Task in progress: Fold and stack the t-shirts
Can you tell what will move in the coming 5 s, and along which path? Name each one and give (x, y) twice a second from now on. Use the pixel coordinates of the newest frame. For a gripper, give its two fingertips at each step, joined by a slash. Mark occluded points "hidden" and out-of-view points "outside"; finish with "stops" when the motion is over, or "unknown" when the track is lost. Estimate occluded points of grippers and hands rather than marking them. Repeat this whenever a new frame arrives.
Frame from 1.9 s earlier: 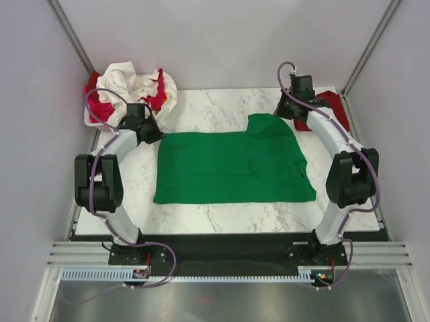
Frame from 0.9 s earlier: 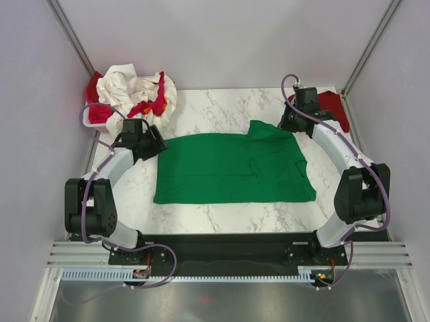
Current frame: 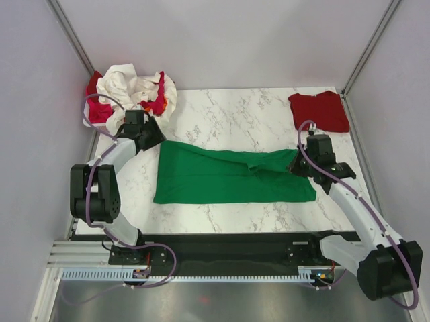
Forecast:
robot's left gripper: (155, 143)/(165, 138) (160, 145)/(169, 140) (173, 142)/(183, 138) (178, 144)/(178, 144) (168, 137)/(168, 137) (155, 181)/(173, 174) (158, 160)/(173, 154) (164, 160)/(173, 156) (169, 155)/(169, 155) (164, 149)/(164, 149) (165, 152)/(165, 152)
robot's right gripper: (288, 167)/(288, 167) (294, 186)/(294, 186) (291, 185)/(291, 185) (291, 185)/(291, 185) (291, 183)/(291, 183) (295, 181)/(295, 181) (296, 183)/(296, 183) (295, 185)/(295, 185) (295, 182)/(295, 182) (304, 161)/(304, 161) (300, 146)/(300, 146)

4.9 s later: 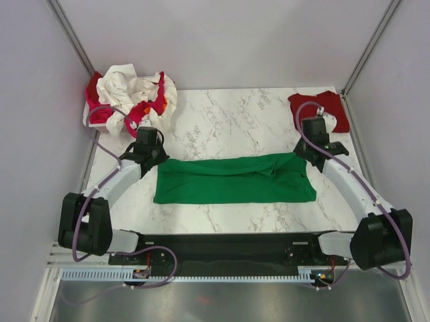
green t-shirt: (236, 180) (234, 168) (236, 176) (236, 178) (236, 178) (237, 176) (233, 169) (231, 166) (230, 165) (230, 165) (231, 160)
robot's left gripper: (165, 155)/(165, 155) (166, 134)/(166, 134) (161, 166)/(161, 166) (152, 173)/(161, 169) (167, 161)/(172, 159) (181, 172)/(185, 171) (199, 196)/(201, 195) (224, 221)/(233, 220) (200, 177)/(218, 176) (200, 165)/(214, 164) (200, 167)/(213, 166)
robot's right gripper: (300, 151)/(300, 151) (303, 126)/(303, 126) (303, 174)/(303, 174) (293, 172)/(313, 182) (291, 167)/(309, 177) (279, 165)/(295, 173) (254, 117)/(268, 124) (224, 98)/(236, 105) (244, 98)/(259, 106) (248, 137)/(262, 143) (247, 123)/(251, 125)

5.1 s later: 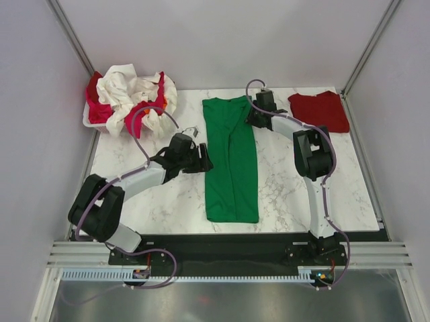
green t-shirt: (231, 159) (231, 159) (231, 159) (231, 159) (231, 159) (232, 163) (231, 148) (231, 144) (231, 141) stops
robot's left gripper: (199, 167)/(212, 166) (198, 197)/(210, 196) (206, 214)/(215, 212) (210, 216)/(210, 216) (210, 217)/(210, 217) (208, 221)/(208, 221) (214, 186)/(214, 186) (212, 163)/(212, 163) (212, 152)/(212, 152) (205, 133)/(218, 130) (195, 158)/(209, 155)
robot's right gripper: (247, 121)/(251, 123) (257, 125)/(276, 129) (266, 192)/(282, 197) (254, 211)/(267, 215) (255, 219)/(256, 220) (260, 222)/(260, 222) (256, 183)/(256, 183) (257, 157)/(257, 157) (256, 149)/(256, 149) (250, 125)/(270, 127) (253, 161)/(272, 164)

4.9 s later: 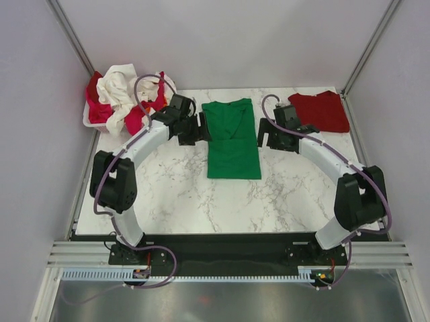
green t-shirt: (232, 140) (232, 140) (232, 140) (231, 140) (232, 145) (232, 153) (232, 151) (231, 147) stops
robot's left gripper: (196, 144)/(211, 141) (197, 182)/(209, 178) (204, 178)/(212, 175) (212, 179)/(212, 179) (210, 182)/(210, 182) (210, 193)/(210, 193) (212, 159)/(212, 159) (210, 135)/(210, 135) (197, 125)/(214, 118) (189, 135)/(209, 131) (173, 173)/(192, 173)
robot's right gripper: (258, 144)/(278, 148) (250, 176)/(268, 180) (249, 171)/(263, 174) (252, 174)/(258, 176) (256, 180)/(256, 180) (264, 195)/(264, 195) (266, 157)/(266, 157) (260, 135)/(260, 135) (254, 121)/(271, 126) (250, 134)/(265, 141) (245, 130)/(254, 134)

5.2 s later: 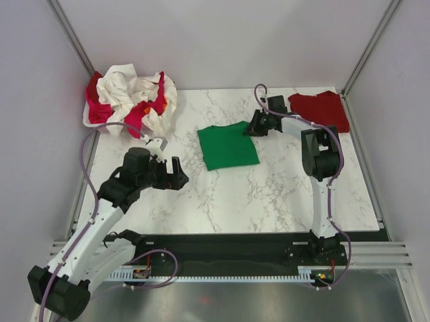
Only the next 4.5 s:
green t-shirt: (228, 146) (236, 144) (274, 123) (297, 110) (308, 107) (312, 99) (319, 96) (327, 108) stops
robot's right gripper: (245, 135)/(246, 135) (255, 131)/(255, 131) (285, 98)/(285, 98) (308, 91)/(308, 91) (327, 90)/(327, 90) (320, 78)/(320, 78) (339, 75)/(339, 75) (342, 91)/(353, 104) (352, 91)/(370, 105) (287, 131)/(306, 137)

